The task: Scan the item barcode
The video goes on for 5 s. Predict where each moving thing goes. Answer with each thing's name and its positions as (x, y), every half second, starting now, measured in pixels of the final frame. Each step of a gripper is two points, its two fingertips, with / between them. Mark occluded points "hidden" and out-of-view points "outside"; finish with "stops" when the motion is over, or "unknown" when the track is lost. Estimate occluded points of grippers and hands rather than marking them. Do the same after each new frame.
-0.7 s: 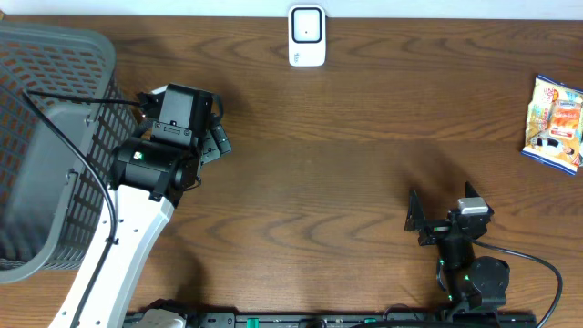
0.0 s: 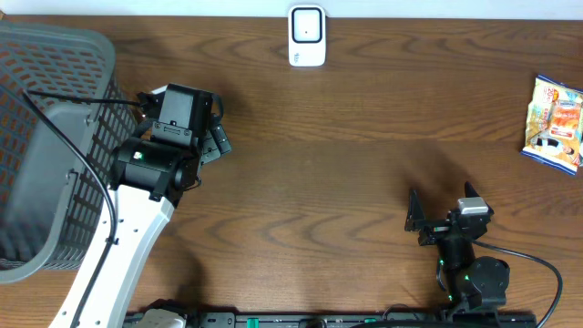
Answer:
robot's left gripper: (161, 149)/(209, 130) (161, 149)/(209, 130) (161, 149)/(209, 130) (161, 149)/(209, 130) (158, 160)/(207, 142) (180, 145)/(228, 136) (195, 163)/(240, 165) (195, 180)/(239, 188) (192, 185)/(236, 195) (182, 181)/(227, 191) (176, 183)/(222, 191)

